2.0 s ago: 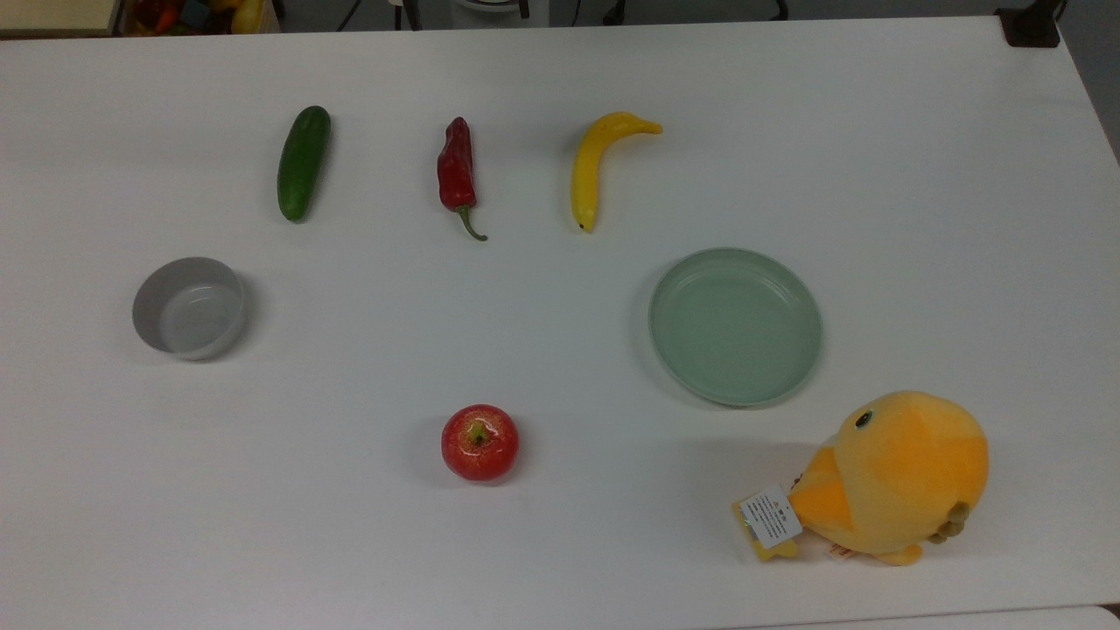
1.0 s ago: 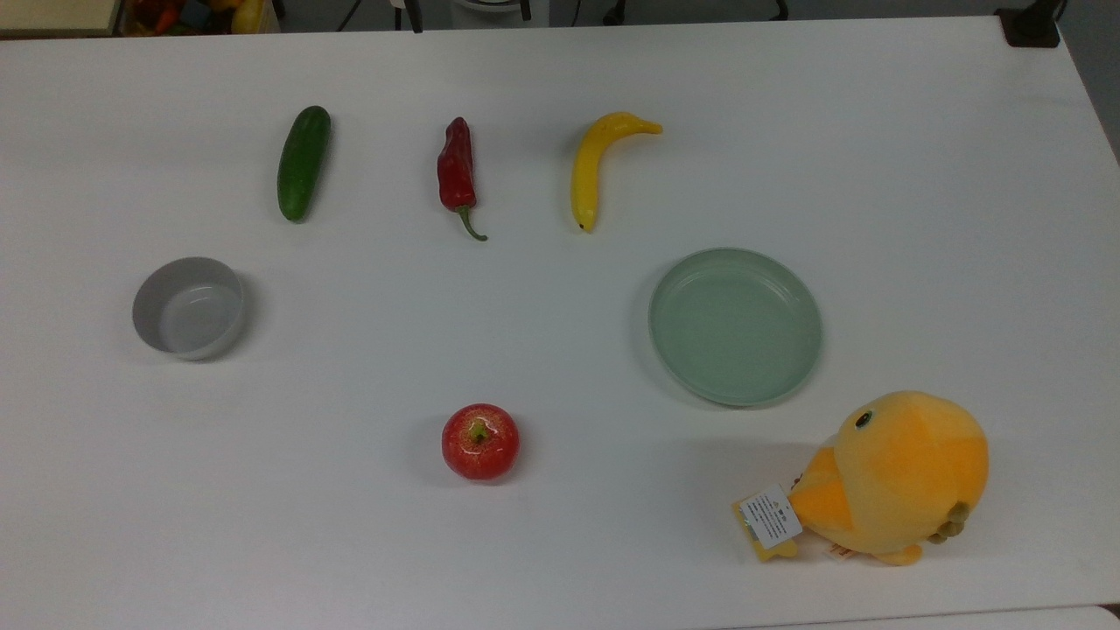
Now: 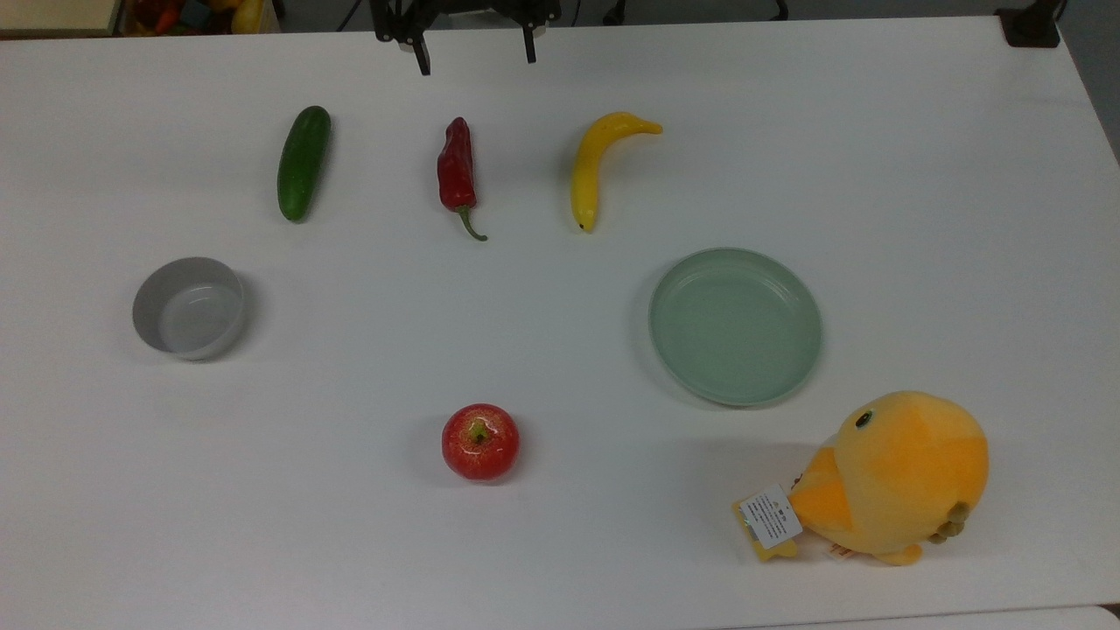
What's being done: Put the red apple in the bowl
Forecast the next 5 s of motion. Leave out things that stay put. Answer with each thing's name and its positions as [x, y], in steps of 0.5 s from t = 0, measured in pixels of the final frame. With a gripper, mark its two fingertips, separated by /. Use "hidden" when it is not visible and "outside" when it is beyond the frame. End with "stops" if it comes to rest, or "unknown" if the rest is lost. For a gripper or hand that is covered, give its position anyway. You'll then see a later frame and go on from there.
red apple: [479, 443] [479, 443] [479, 443] [479, 443] [479, 443] [479, 443] [479, 443] [480, 443] [484, 443] [460, 435] [386, 384]
gripper: [428, 69]/[524, 58] [425, 151]/[524, 142] [420, 264]/[516, 259] [416, 336]/[511, 336] [415, 395]/[509, 397] [424, 422]/[513, 424] [435, 432]/[521, 431] [439, 442]/[522, 442] [450, 444]/[523, 443] [434, 442]/[509, 443] [349, 389]/[434, 398]

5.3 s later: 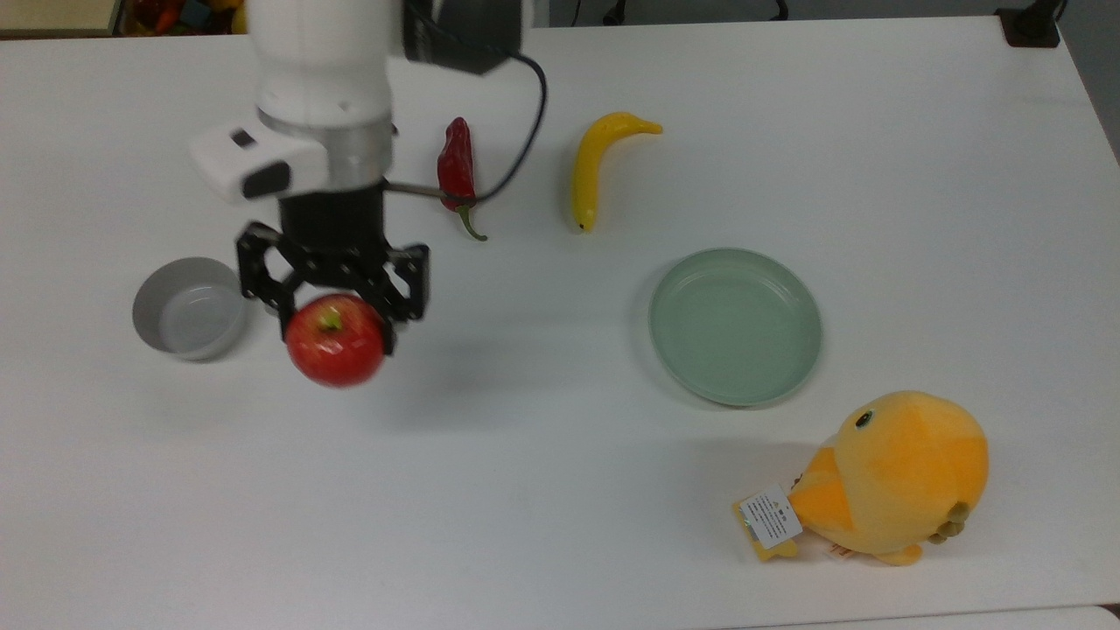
red apple: [336, 340] [213, 245] [152, 229] [155, 261] [170, 290] [183, 310] [188, 311] stops
gripper: [294, 335]/[383, 347] [173, 237]/[265, 239] [98, 226]/[184, 222] [118, 265]/[196, 261] [135, 294]/[208, 292] [155, 312]/[226, 311] [154, 311]/[233, 310] [144, 308]/[226, 308] [113, 237]/[202, 241] [159, 30]/[250, 35] outside

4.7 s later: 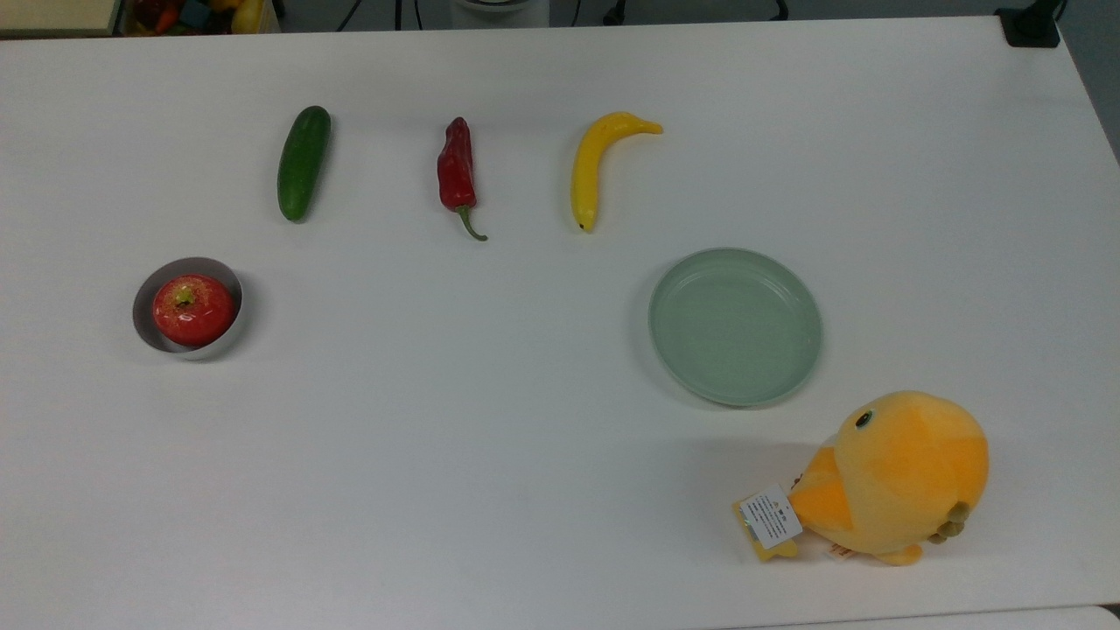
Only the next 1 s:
gripper: outside outside [405, 37]/[501, 37]

